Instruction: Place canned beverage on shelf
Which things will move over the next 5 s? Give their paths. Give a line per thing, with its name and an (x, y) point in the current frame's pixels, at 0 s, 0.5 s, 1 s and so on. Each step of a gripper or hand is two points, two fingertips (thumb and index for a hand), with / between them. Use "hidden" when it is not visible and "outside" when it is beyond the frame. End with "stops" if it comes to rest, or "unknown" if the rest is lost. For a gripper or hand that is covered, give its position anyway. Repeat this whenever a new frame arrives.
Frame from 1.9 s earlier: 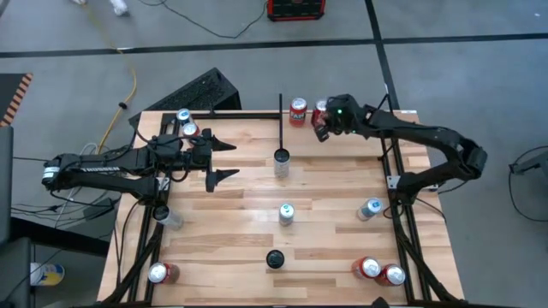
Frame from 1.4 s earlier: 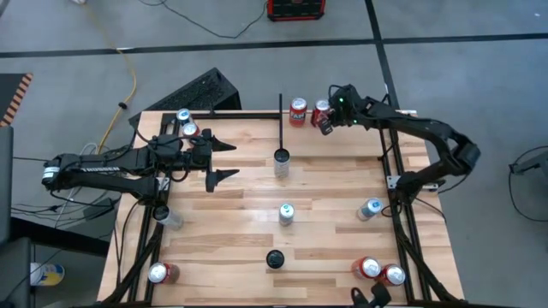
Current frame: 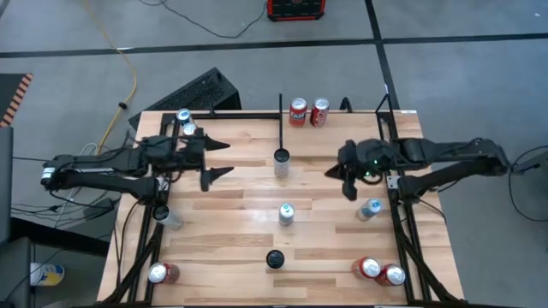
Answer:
slim blue and silver can: (286, 215) (286, 215) (286, 215) (286, 215) (286, 215) (286, 214) (300, 191) (324, 154) (342, 121) (340, 109) (342, 108)
robot's left gripper: (231, 146)/(234, 167) (222, 155)/(223, 176) stops
robot's right gripper: (325, 175)/(325, 174) (300, 194)/(300, 193) (285, 211)/(283, 198) (287, 220)/(281, 198) (288, 220)/(283, 199) (284, 221)/(280, 201) (294, 213)/(291, 198) (331, 163)/(331, 148) (340, 121)/(343, 109) (337, 107)/(341, 97) (338, 105)/(343, 95)

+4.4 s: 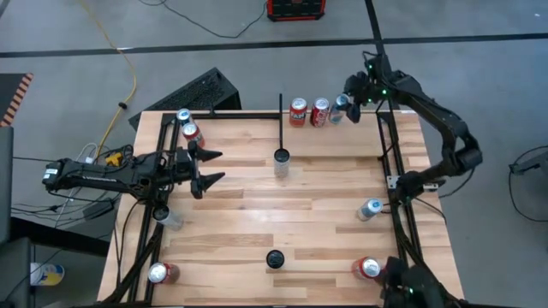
robot's right gripper: (337, 107)/(341, 96) (337, 105)/(342, 95) (339, 107)/(345, 98) (339, 107)/(344, 98) (338, 108)/(344, 98) (338, 105)/(347, 93) (342, 97)/(359, 89) (336, 104)/(353, 97) (337, 107)/(354, 101) (338, 109)/(350, 105) (337, 109)/(348, 102)

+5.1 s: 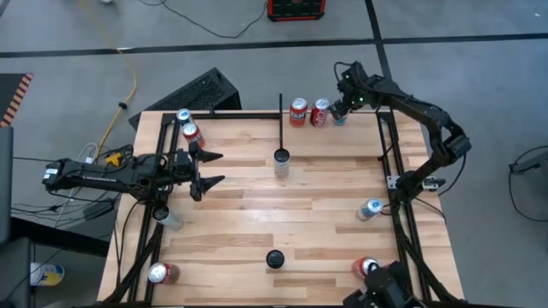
passer-by's hand: outside outside outside outside (222, 31)/(219, 37) (345, 44)/(342, 50) (437, 101)/(434, 108) outside outside outside outside
robot's right gripper: (336, 108)/(347, 102) (336, 110)/(345, 101) (339, 112)/(348, 103) (339, 112)/(347, 103) (338, 114)/(348, 102) (337, 99)/(348, 87) (316, 120)/(321, 106) (283, 155)/(287, 137) (275, 161)/(284, 145) stops

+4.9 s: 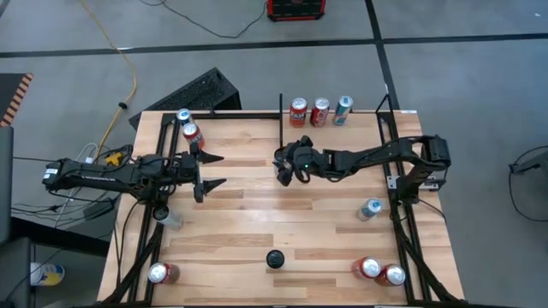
clear bottle with black lid: (282, 163) (283, 165) (328, 144) (345, 129) (354, 121) (362, 116) stops
robot's right gripper: (273, 162)/(282, 148) (277, 159)/(284, 147) (322, 137)/(331, 126) (341, 119)/(353, 110) (352, 111)/(364, 105) (358, 103)/(371, 98) (356, 102)/(369, 97) (354, 101)/(373, 95) (360, 97)/(379, 96) stops

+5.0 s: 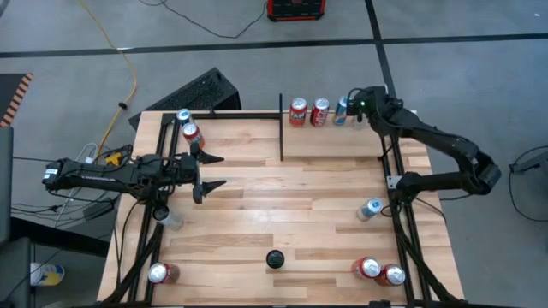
robot's right gripper: (361, 100)/(379, 100) (361, 103)/(379, 104) (360, 100)/(377, 100) (360, 99)/(379, 100) (360, 103)/(378, 103) (361, 103)/(376, 103) (361, 102)/(377, 100) (360, 101)/(375, 100) (358, 102)/(376, 100) (359, 93)/(378, 91) (338, 106)/(353, 97)

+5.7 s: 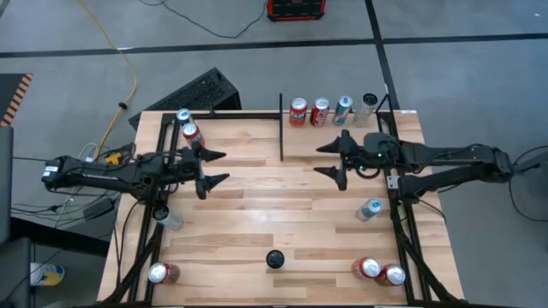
red soda can: (193, 136) hidden (193, 136) (193, 136) (193, 136) (194, 136) (207, 145) (249, 159) (273, 151) (291, 139) (302, 131)
robot's left gripper: (227, 154)/(230, 174) (213, 130)/(228, 142) (186, 121)/(205, 128) (182, 125)/(200, 130) (185, 128)/(203, 132) (188, 128)/(203, 132) (202, 135)/(213, 141) (243, 144)/(250, 156) (280, 144)/(284, 159) (299, 125)/(304, 138) (300, 119)/(304, 133)
robot's right gripper: (313, 168)/(316, 150) (315, 176)/(317, 158) (315, 175)/(317, 156) (316, 176)/(317, 156) (316, 177)/(318, 157) (316, 177)/(317, 156) (317, 177)/(319, 157) (322, 177)/(327, 158) (325, 173)/(332, 155) (325, 169)/(333, 151) (325, 163)/(334, 146)

